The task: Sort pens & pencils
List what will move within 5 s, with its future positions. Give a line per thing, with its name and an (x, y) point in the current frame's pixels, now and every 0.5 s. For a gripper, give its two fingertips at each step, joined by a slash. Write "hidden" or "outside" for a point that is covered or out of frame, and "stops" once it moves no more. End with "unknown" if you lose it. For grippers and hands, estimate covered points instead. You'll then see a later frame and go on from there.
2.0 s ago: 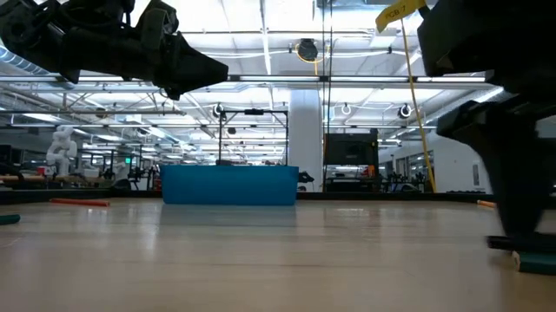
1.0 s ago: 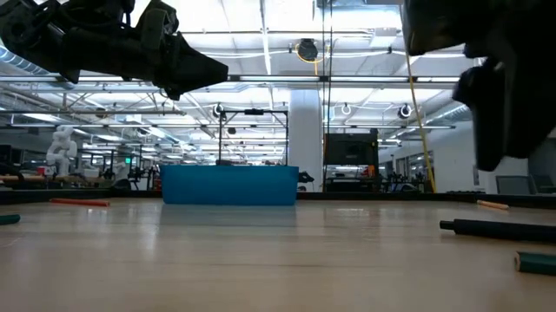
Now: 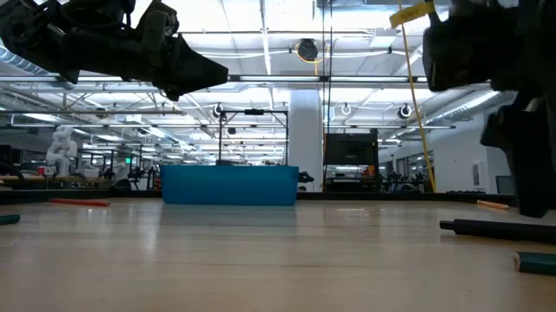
black pen: (508, 231) (508, 231) (506, 231) (508, 228) (506, 226) (458, 212) (349, 176) (293, 77) (286, 52) (285, 63) (280, 84)
robot's left gripper: (227, 78)/(227, 71) (227, 79)/(227, 73) (226, 80)/(227, 74) (226, 80)/(227, 74) (226, 80)/(227, 74) (226, 80)/(227, 74) (226, 81)/(226, 75) (224, 67)/(221, 59) (209, 19)/(201, 8) (211, 27)/(206, 17) (211, 21)/(206, 10)
robot's right gripper: outside/(533, 195) outside/(547, 212) outside outside/(551, 232) (538, 230)/(537, 230) (469, 211)/(469, 211) (338, 169)/(338, 169) (282, 60)/(282, 60) (285, 46)/(285, 47) (285, 46)/(285, 47) (282, 84)/(282, 85)

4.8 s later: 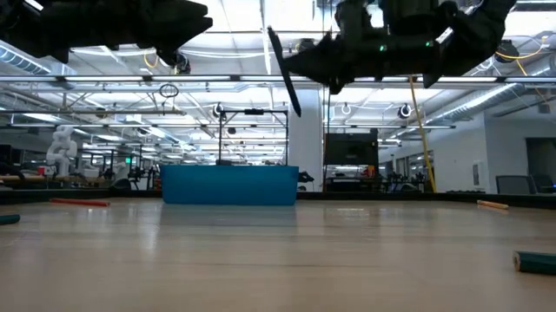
black pen: (284, 71) (275, 103) (268, 124) (268, 111) (266, 150) hidden hidden hidden hidden hidden hidden
robot's left gripper: (211, 21)/(206, 10) (211, 21)/(206, 10) (211, 22)/(206, 11) (212, 23)/(207, 13) (212, 24)/(207, 13) (212, 26)/(207, 16) (214, 38)/(211, 29) (214, 42)/(211, 34) (218, 53)/(217, 44) (201, 144)/(206, 138) (85, 167)/(93, 165)
robot's right gripper: (284, 67)/(284, 67) (267, 118)/(268, 118) (269, 108)/(269, 109) (270, 116)/(271, 117) (267, 145)/(269, 146) (269, 106)/(278, 118) (348, 20)/(341, 40) (374, 23)/(364, 42) (366, 41)/(358, 57) (366, 37)/(358, 54) (366, 35)/(358, 52)

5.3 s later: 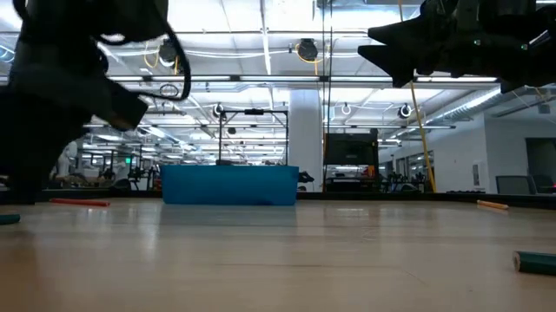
dark green pencil: (9, 219) (9, 219) (17, 223) (16, 223) (15, 222) (15, 222) (15, 222) (15, 222) (15, 222) (27, 223) (25, 223)
robot's left gripper: (17, 198)/(21, 200) (3, 209)/(5, 212) (11, 213)/(12, 213) outside outside outside outside outside outside (50, 214)/(50, 214) (104, 197)/(104, 197)

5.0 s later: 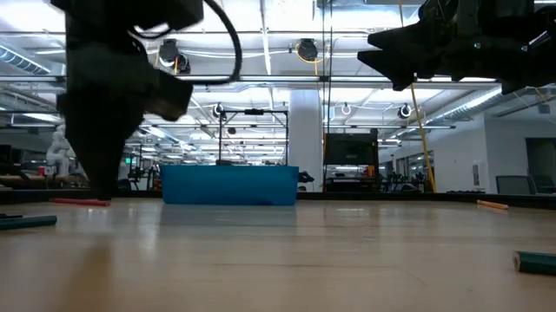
black pen: (7, 217) (7, 217) (7, 217) (9, 216) (10, 216) (51, 174) (141, 133) (243, 92) (275, 76) (260, 76) (242, 102)
robot's left gripper: (104, 197)/(104, 197) outside outside outside outside (25, 183)/(25, 183) (220, 112)/(221, 111) (294, 57)/(295, 56) (265, 64)/(265, 63) (256, 51)/(257, 50) (243, 94)/(244, 93)

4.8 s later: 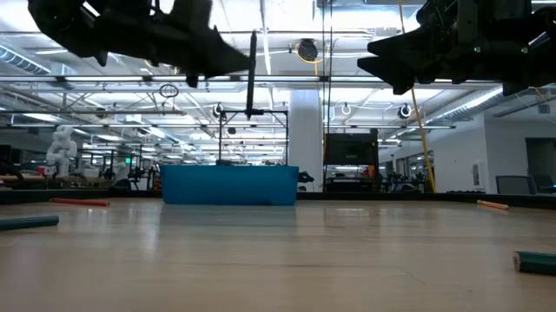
black pen: (251, 75) (229, 143) hidden hidden hidden hidden hidden hidden hidden hidden hidden
yellow-orange pencil: (492, 205) (492, 205) (492, 205) (492, 205) (492, 205) (492, 205) (492, 205) (473, 205) (462, 204) (431, 195) (421, 197)
robot's left gripper: (253, 64)/(253, 64) (235, 132)/(236, 132) (232, 141)/(240, 142) (239, 93)/(249, 88) (238, 61)/(246, 52) (237, 65)/(245, 56) stops
robot's right gripper: (365, 48)/(358, 64) (365, 49)/(358, 64) (365, 49)/(358, 64) (359, 73)/(364, 86) (451, 172)/(467, 170) (502, 201)/(524, 198) (499, 204)/(520, 203) (510, 205)/(511, 205) (504, 203)/(504, 203) (466, 185)/(466, 185) (456, 180)/(456, 180)

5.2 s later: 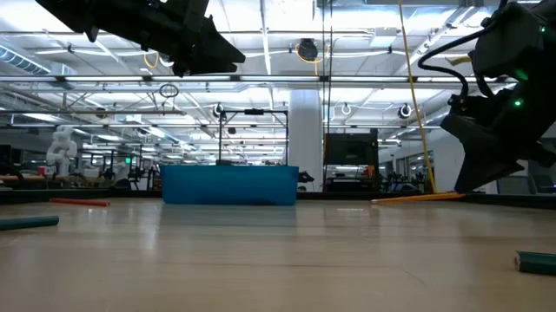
yellow-orange pencil: (420, 198) (423, 205) (422, 205) (421, 205) (420, 205) (418, 204) (403, 184) (357, 111) (332, 57) (327, 15) (403, 9)
robot's left gripper: (237, 67)/(244, 59) (237, 68)/(244, 58) (237, 68)/(244, 58) (237, 67)/(244, 58) (237, 68)/(244, 58) (237, 68)/(244, 58) (237, 68)/(244, 59) (237, 67)/(244, 58) (241, 17)/outside stops
robot's right gripper: (461, 186)/(461, 186) (473, 196)/(473, 196) (459, 196)/(466, 198) (473, 204)/(482, 205) (472, 205)/(477, 205) (473, 205)/(473, 205) (455, 184)/(455, 184) (394, 129)/(394, 129) (354, 48)/(354, 48) (336, 42)/(336, 42) (343, 39)/(343, 39)

